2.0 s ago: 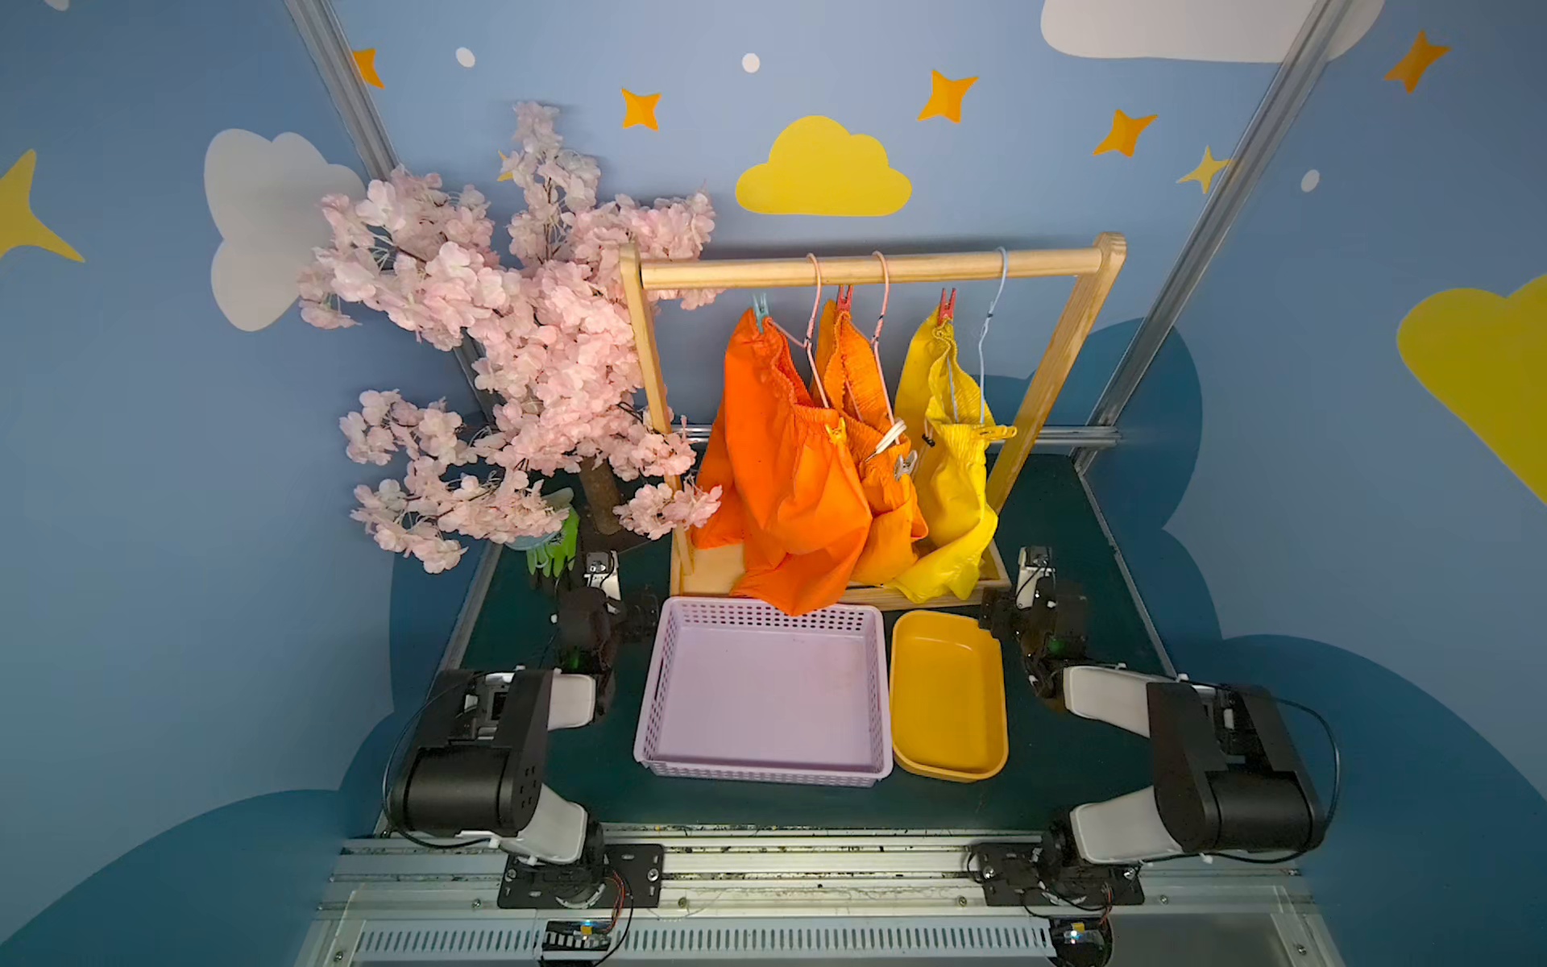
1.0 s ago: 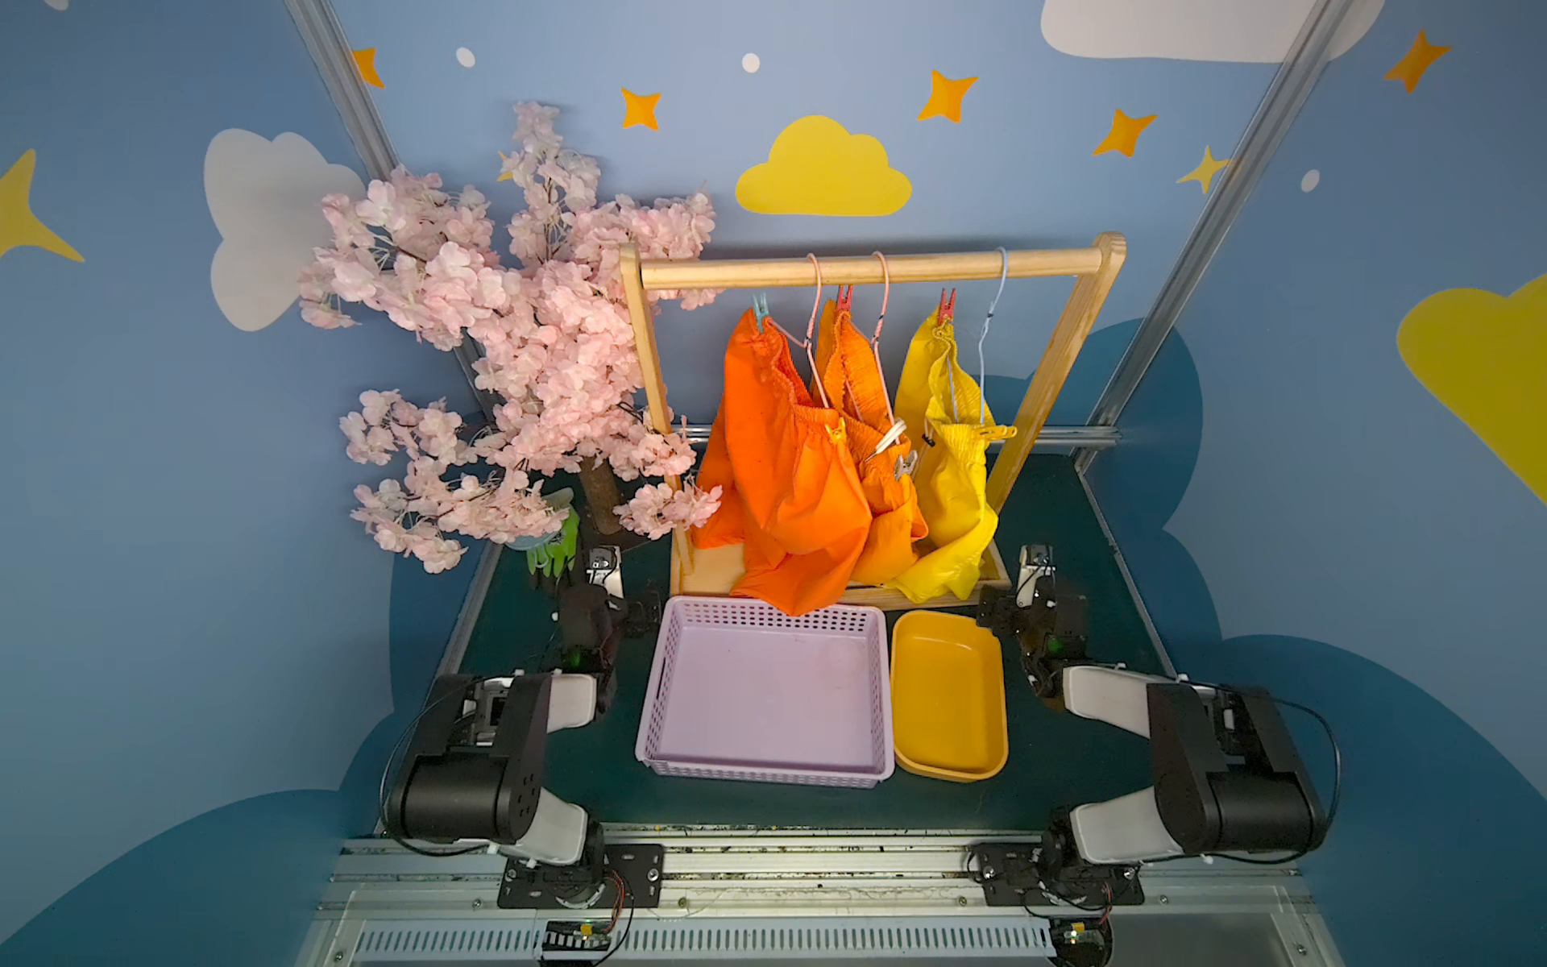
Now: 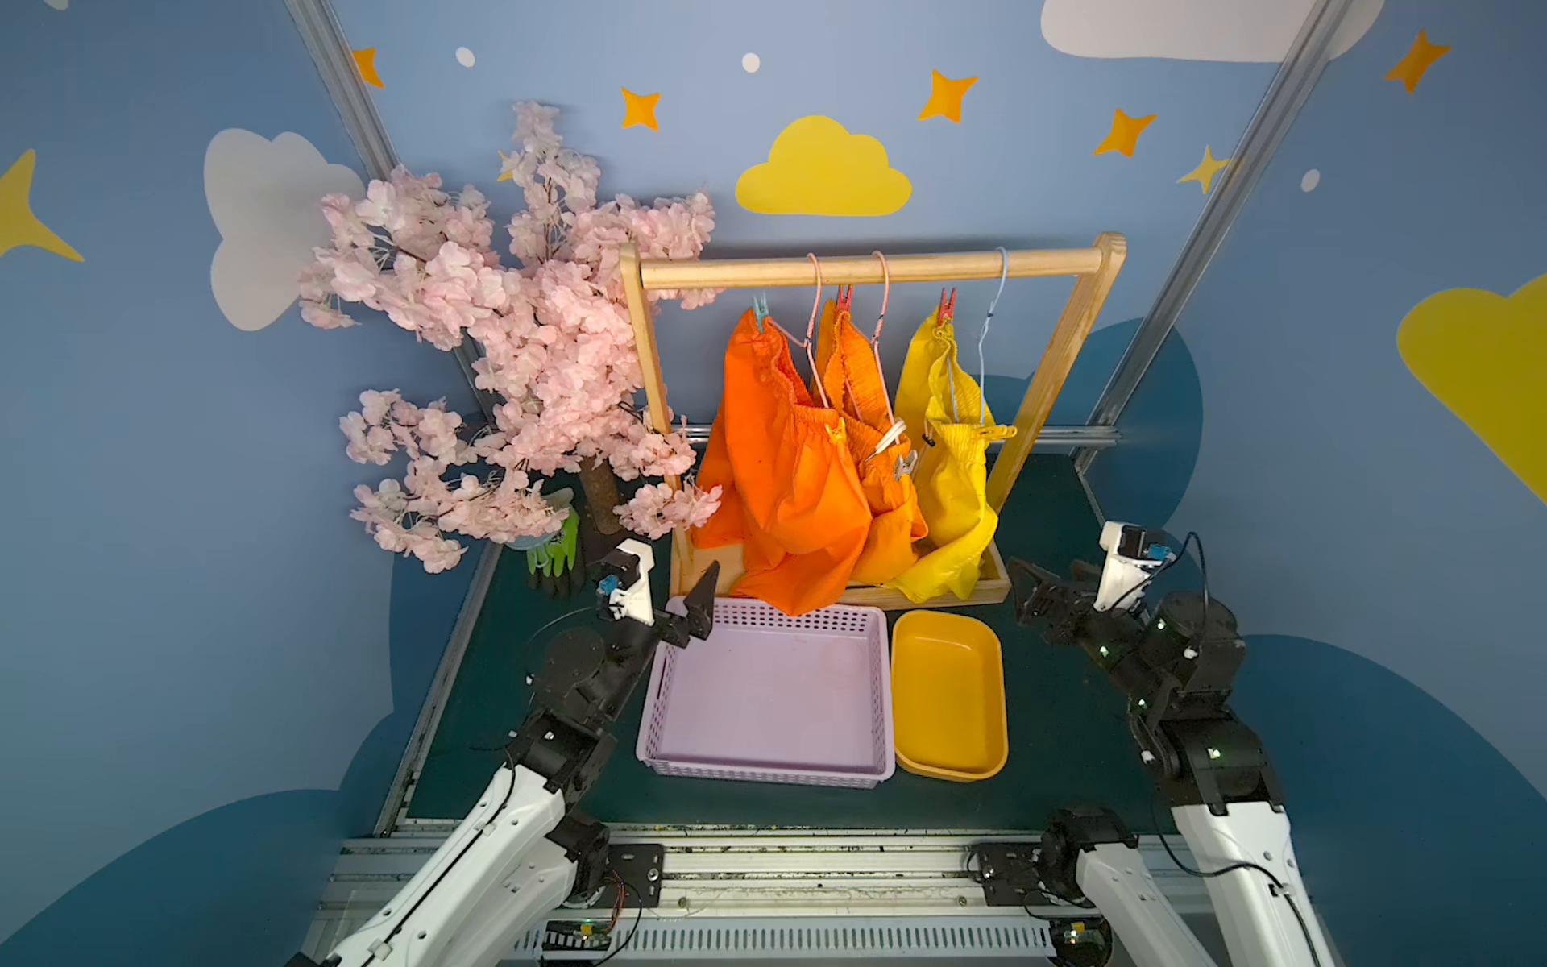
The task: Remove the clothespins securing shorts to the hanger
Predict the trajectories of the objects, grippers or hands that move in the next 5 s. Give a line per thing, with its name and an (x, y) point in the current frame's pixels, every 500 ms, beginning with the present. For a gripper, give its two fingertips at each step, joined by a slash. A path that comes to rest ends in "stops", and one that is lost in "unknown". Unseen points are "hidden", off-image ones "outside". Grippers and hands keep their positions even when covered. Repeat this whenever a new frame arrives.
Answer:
blue clothespin: (759, 312) (759, 312) (759, 312) (759, 312) (764, 305) (769, 307) (766, 307) (777, 304) (789, 301) (803, 301) (822, 303)
robot's left gripper: (651, 543)/(713, 563) (752, 504)/(812, 548) (794, 486)/(855, 531) (822, 454)/(888, 493) (825, 436)/(886, 458) (791, 461)/(854, 481) (812, 450)/(874, 470) (777, 458)/(829, 472) (736, 453)/(779, 465) (768, 477)/(778, 481) (769, 453)/(770, 453)
robot's right gripper: (1012, 562)/(1071, 564) (993, 580)/(1039, 556) (992, 598)/(1033, 563) (985, 599)/(1022, 558) (985, 601)/(1027, 563) (983, 600)/(1026, 565) (980, 603)/(1024, 569) (979, 606)/(1023, 575) stops

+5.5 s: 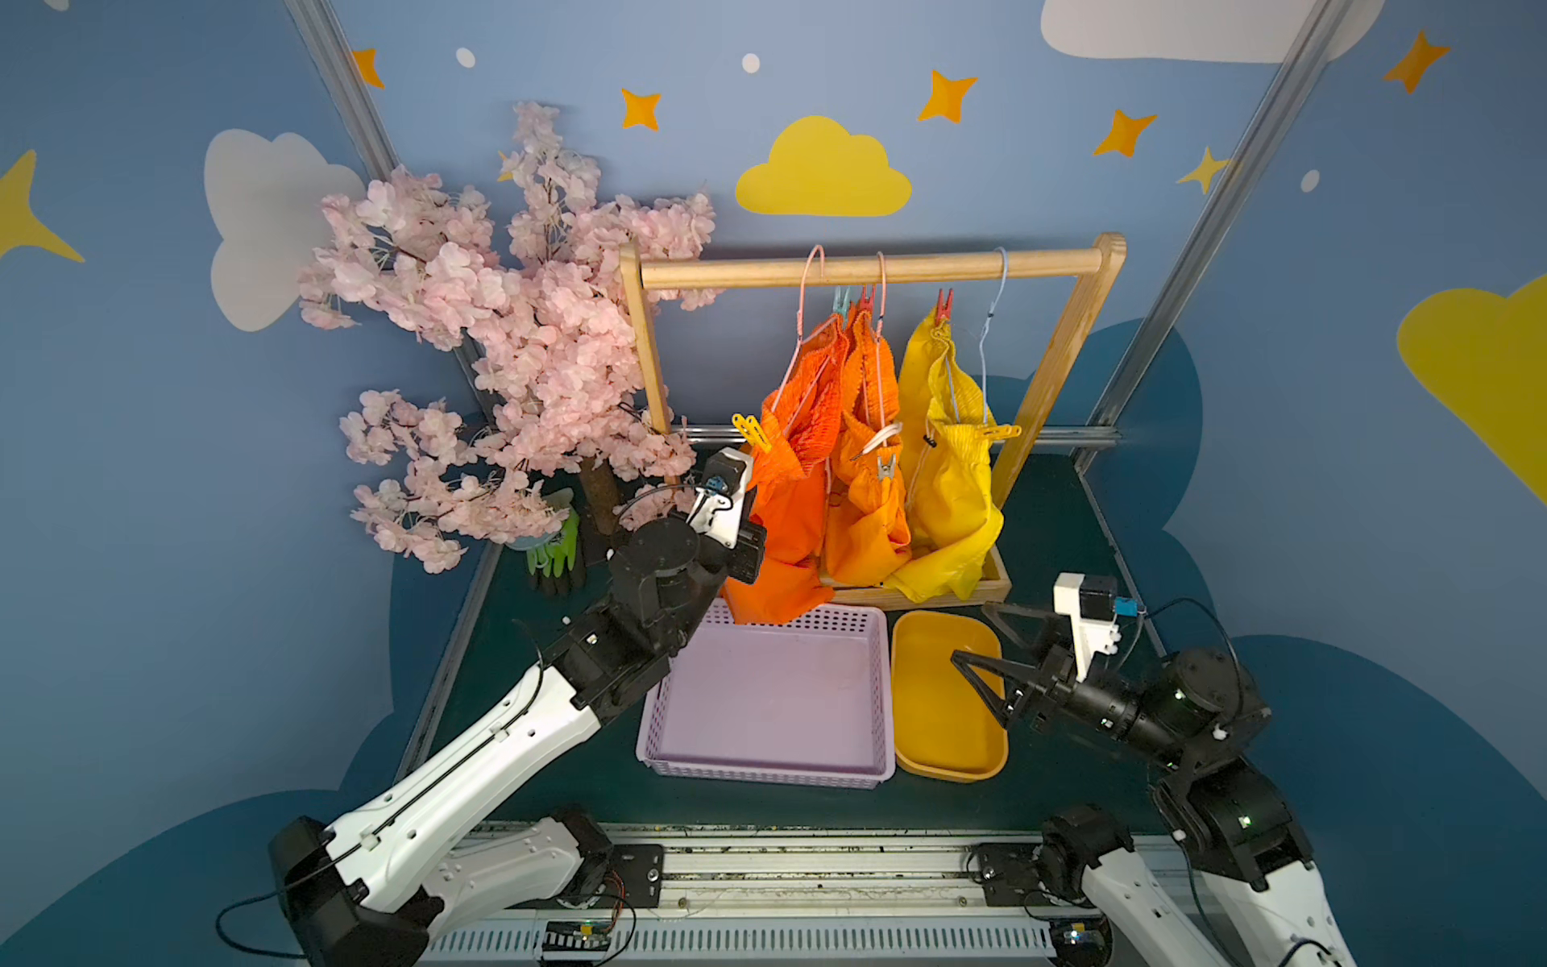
orange shorts: (793, 479) (778, 492) (763, 505) (752, 522) (752, 557) (753, 558) (757, 510) (743, 515) (740, 526) (754, 549) (792, 591)
pink wire hanger: (790, 384) (773, 396) (756, 409) (746, 420) (763, 430) (769, 404) (759, 326) (745, 355) (752, 381) (788, 404) (830, 460)
blue clothespin: (841, 305) (841, 310) (841, 315) (846, 322) (870, 335) (883, 323) (877, 273) (890, 291) (908, 320) (935, 364) (968, 441)
yellow clothespin: (752, 433) (713, 458) (674, 483) (645, 504) (654, 513) (659, 477) (657, 375) (623, 403) (616, 424) (653, 431) (707, 473)
robot's left gripper: (750, 484)/(751, 484) (727, 535)/(728, 535) (659, 563)/(660, 564) (633, 547)/(634, 548) (607, 554)/(608, 554) (679, 550)/(680, 551) (653, 434)/(654, 435) (615, 455)/(615, 456) (604, 491)/(605, 491) (630, 474)/(631, 475) (686, 528)/(686, 528)
robot's right gripper: (954, 650)/(983, 607) (851, 727)/(874, 657) (794, 678)/(830, 616) (829, 594)/(874, 558) (831, 590)/(877, 555) (850, 589)/(892, 552) (841, 592)/(882, 557) (867, 567)/(911, 537) (872, 515)/(916, 473) (771, 600)/(798, 536) (857, 675)/(888, 627)

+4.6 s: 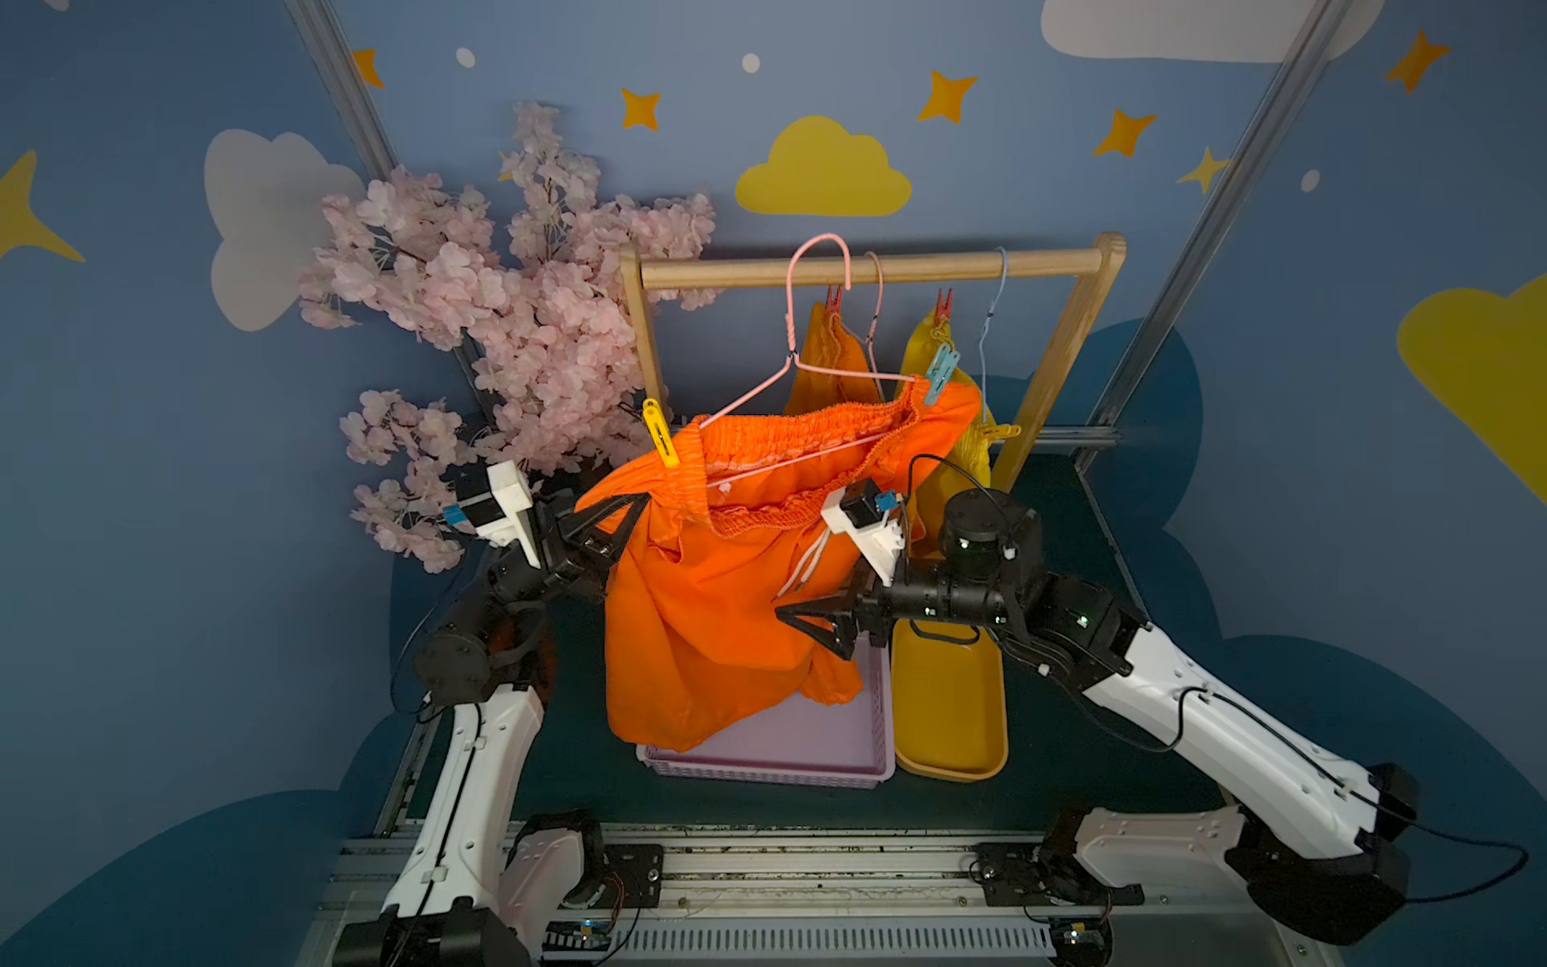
orange shorts: (757, 554) (797, 594) (814, 612) (823, 626) (827, 631) (827, 641) (831, 643) (833, 642) (827, 634) (819, 626) (811, 618)
pink wire hanger: (795, 409) (836, 466) (861, 493) (879, 513) (890, 522) (897, 537) (901, 541) (902, 541) (890, 527) (875, 512) (861, 499)
blue clothespin: (940, 372) (972, 449) (992, 489) (1010, 520) (1022, 534) (1027, 554) (1033, 558) (1031, 555) (1042, 560) (1056, 567) (1062, 585)
yellow clothespin: (660, 433) (715, 477) (747, 496) (758, 513) (757, 520) (764, 532) (766, 536) (769, 535) (762, 528) (754, 521) (744, 515)
robot's left gripper: (646, 487)/(646, 487) (692, 531)/(692, 532) (726, 543)/(726, 543) (735, 556)/(735, 556) (730, 563)/(730, 564) (736, 574)/(736, 575) (736, 576)/(736, 577) (738, 574)/(738, 575) (753, 575)/(753, 575) (738, 560)/(739, 560) (717, 556)/(718, 556)
robot's right gripper: (778, 612)/(805, 549) (894, 672)/(932, 634) (988, 574)/(1040, 557) (1044, 483)/(1060, 467) (1021, 505)/(1025, 480) (1002, 520)/(1005, 494) (1006, 518)/(1009, 502) (1011, 505)/(1011, 504) (1054, 459)/(1055, 458) (1093, 452)/(1093, 451) (1080, 527)/(1082, 528)

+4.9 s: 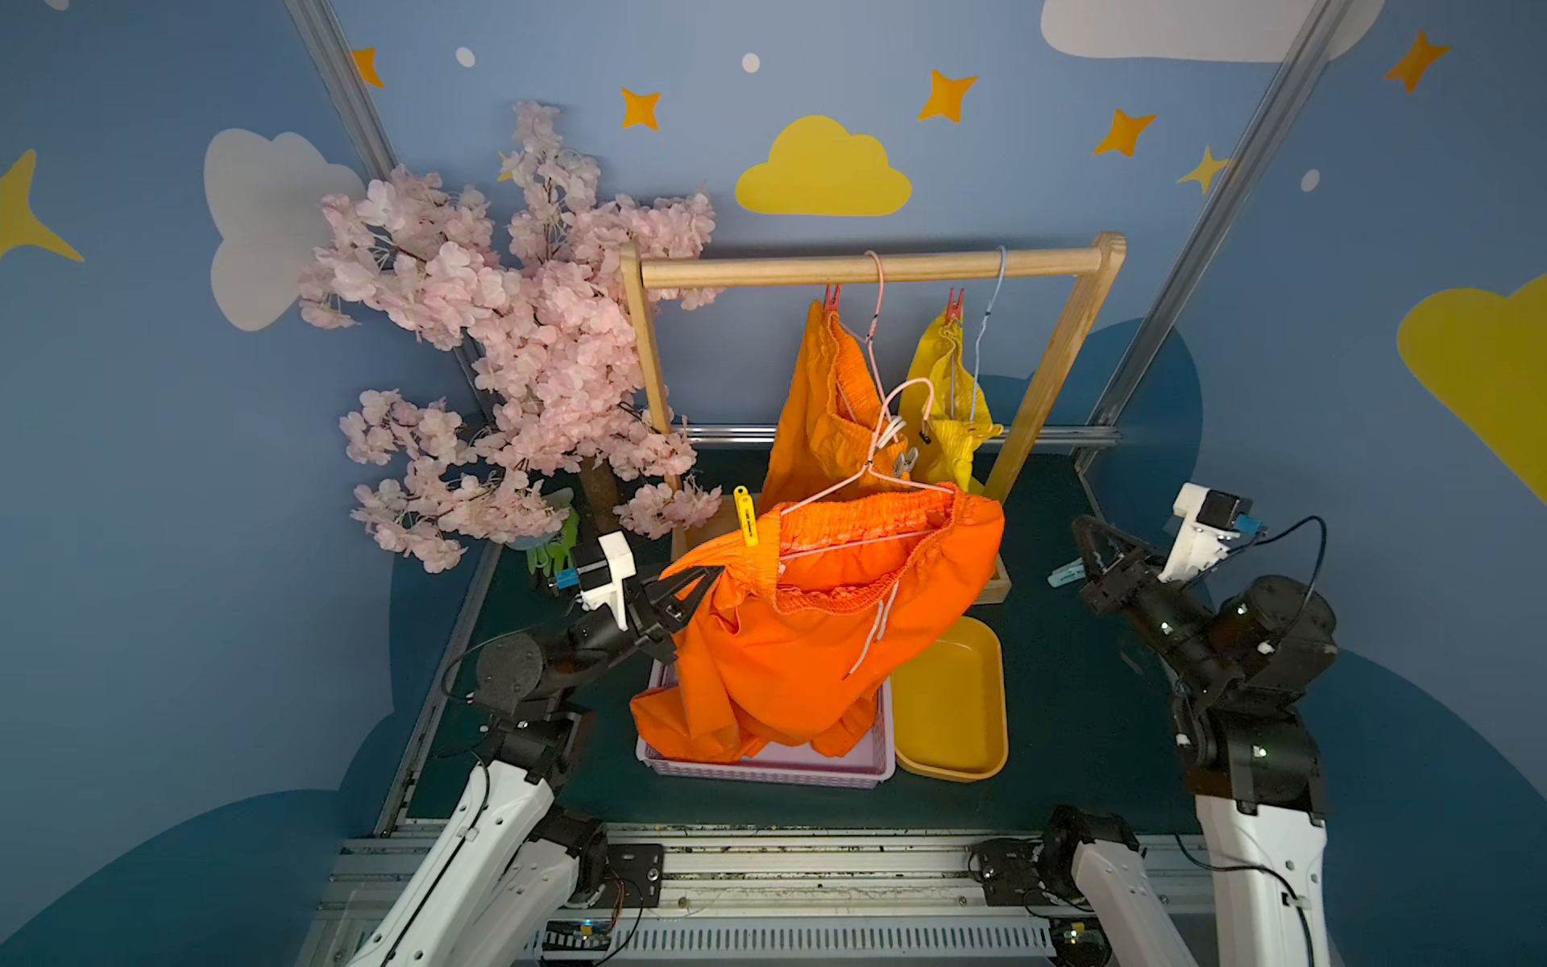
blue clothespin: (1068, 573) (1037, 633) (995, 670) (967, 688) (948, 691) (933, 687) stops
robot's right gripper: (1079, 518)/(1081, 518) (1042, 583)/(1044, 584) (990, 635)/(992, 636) (958, 657)/(960, 658) (939, 652)/(949, 654) (937, 630)/(973, 635) (977, 608)/(1016, 608) (961, 587)/(990, 569) (907, 562)/(934, 531) (888, 505)/(920, 474) (888, 487)/(920, 459)

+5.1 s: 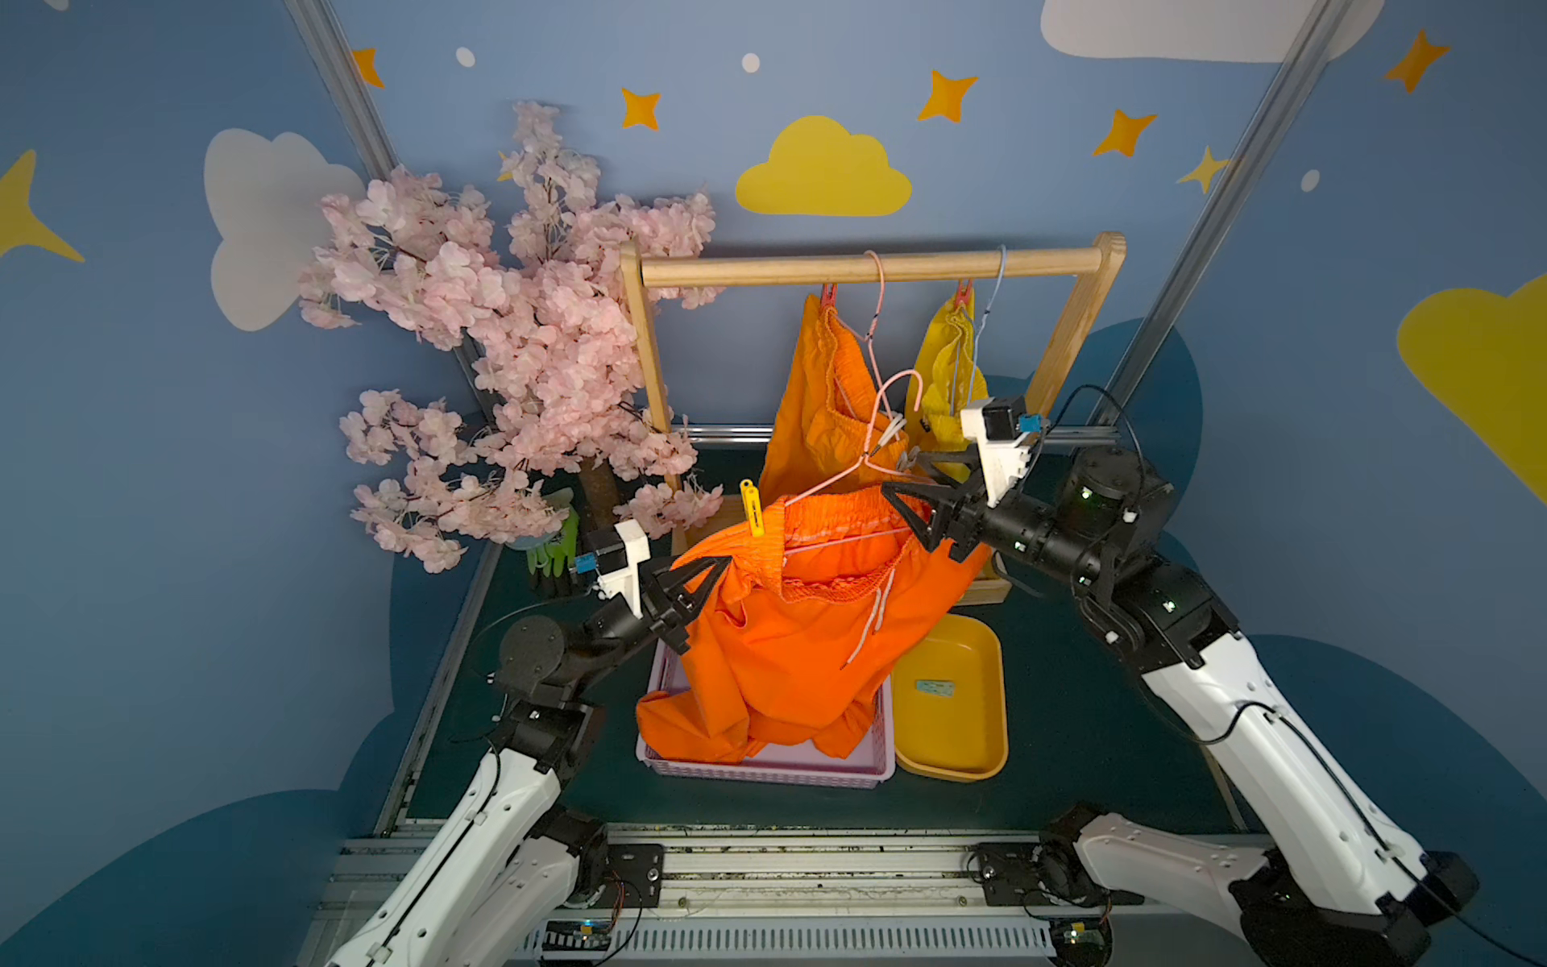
orange shorts: (812, 619) (812, 620) (812, 621) (816, 625) (820, 635) (816, 643) (813, 642) (805, 647) (794, 656) (786, 665) (781, 671)
pink wire hanger: (863, 496) (866, 497) (868, 498) (873, 509) (877, 530) (872, 542) (868, 542) (853, 552) (834, 570) (810, 590) (788, 605)
yellow clothespin: (752, 508) (755, 509) (758, 510) (766, 514) (774, 529) (769, 551) (766, 557) (747, 554) (717, 547) (705, 549) (704, 555)
robot's left gripper: (725, 548)/(726, 549) (728, 552)/(728, 552) (731, 552)/(731, 553) (730, 546)/(738, 556) (714, 522)/(749, 574) (753, 516)/(777, 556) (760, 528)/(775, 548) (759, 536)/(760, 537) (708, 525)/(709, 526) (691, 527)/(691, 527) (687, 534)/(687, 535)
robot's right gripper: (885, 486)/(916, 460) (874, 476)/(903, 449) (849, 442)/(874, 418) (854, 436)/(856, 435) (867, 459)/(868, 458) (864, 479)/(865, 477) (856, 480)/(857, 479) (844, 483)/(845, 481) (817, 503)/(818, 501) (780, 519)/(781, 518) (759, 543)/(761, 542)

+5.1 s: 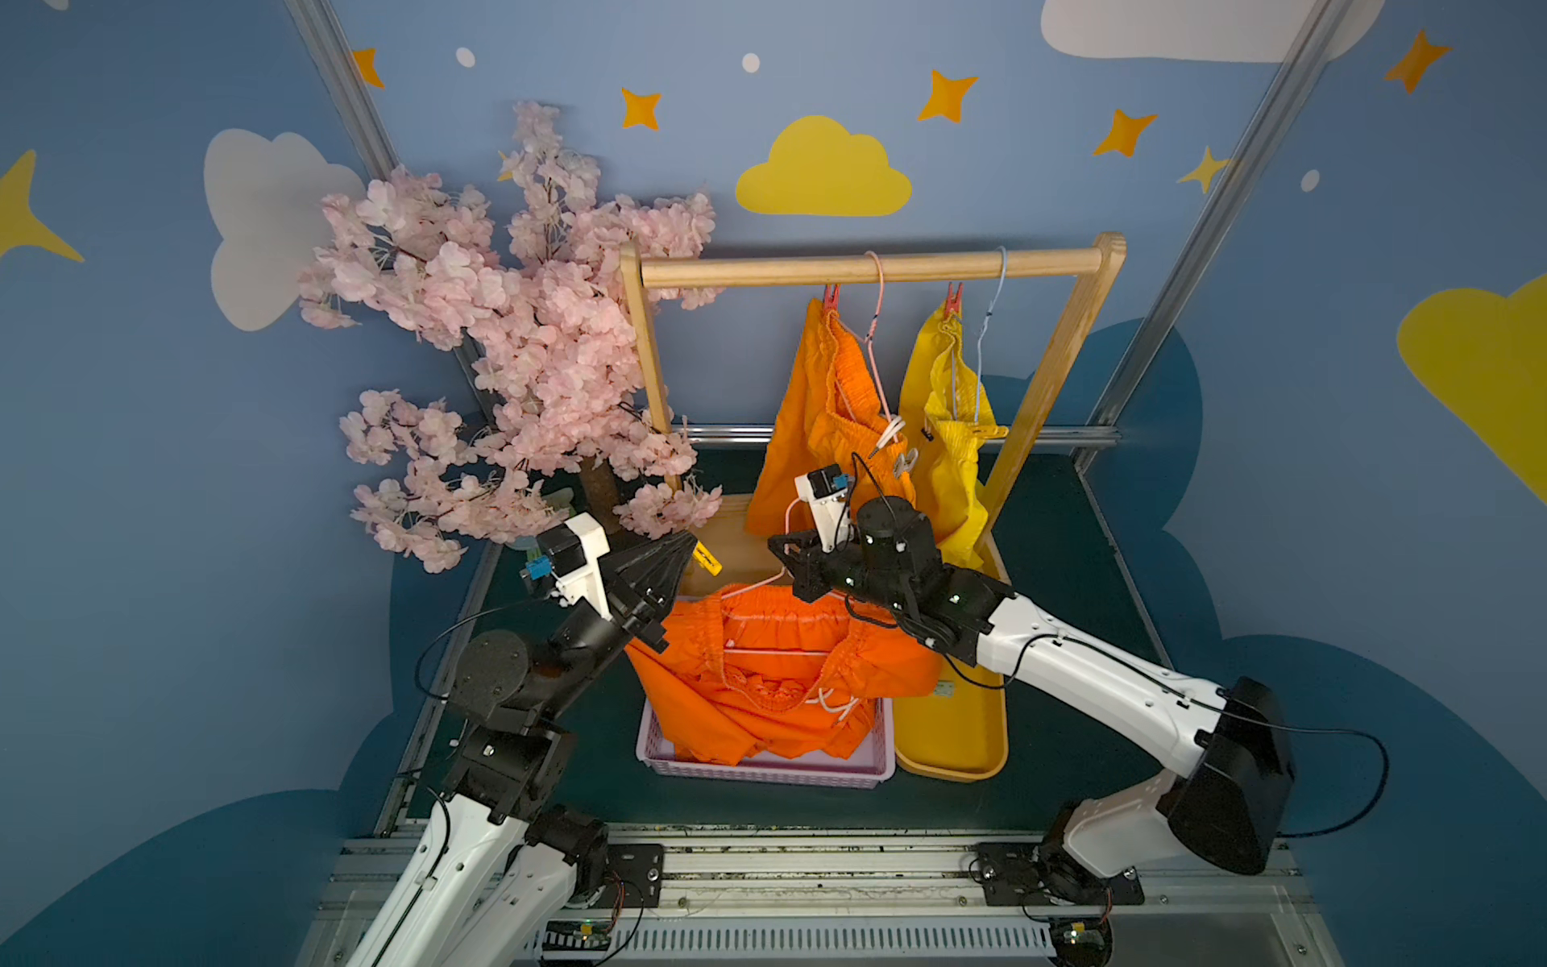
pink wire hanger: (786, 607) (793, 638) (797, 647) stops
yellow clothespin: (703, 556) (735, 561) (746, 573) (773, 584) (812, 597) (850, 611) (863, 609) (898, 611) (960, 646) (970, 682) (957, 687)
robot's left gripper: (689, 533)/(689, 533) (725, 538)/(725, 538) (737, 554)/(737, 555) (746, 546)/(747, 546) (833, 568)/(833, 568) (862, 594)/(862, 595) (864, 597)/(864, 600) (841, 560)/(862, 612) (812, 549)/(847, 593) stops
robot's right gripper: (769, 543)/(770, 542) (783, 577)/(785, 577) (784, 595)/(796, 591) (829, 620)/(843, 613) (849, 631)/(861, 615) (854, 636)/(864, 615) (847, 626)/(851, 616) (865, 617)/(871, 611) (968, 643)/(980, 644) (973, 679)/(983, 683) (958, 687)/(968, 692)

